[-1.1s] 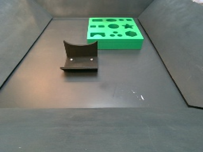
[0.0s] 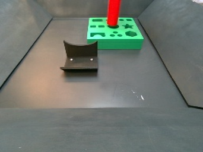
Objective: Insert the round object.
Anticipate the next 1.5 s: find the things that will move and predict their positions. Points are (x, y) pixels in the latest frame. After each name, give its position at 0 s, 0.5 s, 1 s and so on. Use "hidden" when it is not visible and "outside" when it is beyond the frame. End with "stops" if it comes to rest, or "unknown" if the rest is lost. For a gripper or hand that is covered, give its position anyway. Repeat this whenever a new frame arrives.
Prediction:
red cylinder: (114, 10) (116, 13) (115, 13) (114, 15)

